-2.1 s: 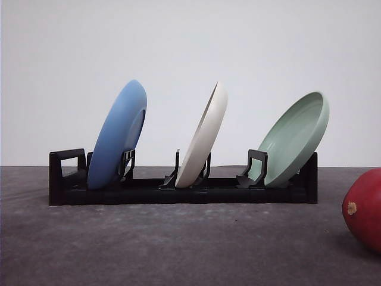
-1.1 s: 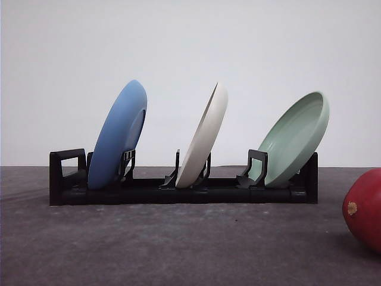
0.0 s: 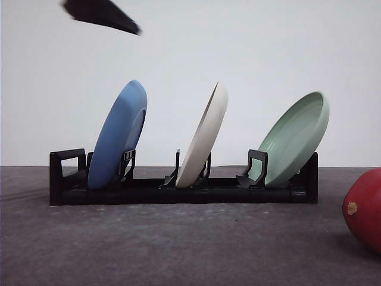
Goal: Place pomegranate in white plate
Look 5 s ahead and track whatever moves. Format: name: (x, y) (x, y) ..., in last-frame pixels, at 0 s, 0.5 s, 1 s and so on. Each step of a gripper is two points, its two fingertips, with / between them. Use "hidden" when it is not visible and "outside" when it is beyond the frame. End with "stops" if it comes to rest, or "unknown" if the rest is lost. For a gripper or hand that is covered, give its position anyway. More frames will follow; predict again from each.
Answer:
white plate: (202, 136) (202, 136) (202, 136) (201, 130) (191, 37) (109, 3) (119, 82) (129, 162) (139, 241) stops
robot's left gripper: (150, 25)/outside (209, 98)/(238, 84) (233, 108)/(233, 108) (231, 99)/(231, 99) outside outside (189, 120)/(189, 120) (218, 243)/(219, 244) (201, 164)/(257, 193) outside outside
robot's right gripper: outside outside outside outside outside outside outside outside outside (359, 34)/outside (364, 150)/outside

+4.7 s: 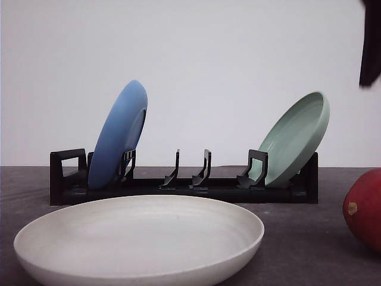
red pomegranate: (379, 211) (379, 211) (379, 211) (358, 192) (243, 130) (154, 189) (160, 207) stops
robot's right gripper: (356, 82)/outside (351, 176)/outside (341, 227)/outside (346, 224)/outside (187, 132)/(219, 141) (107, 218)/(150, 217) (101, 233)/(167, 229) (103, 99)/(162, 120) outside/(326, 12) outside outside

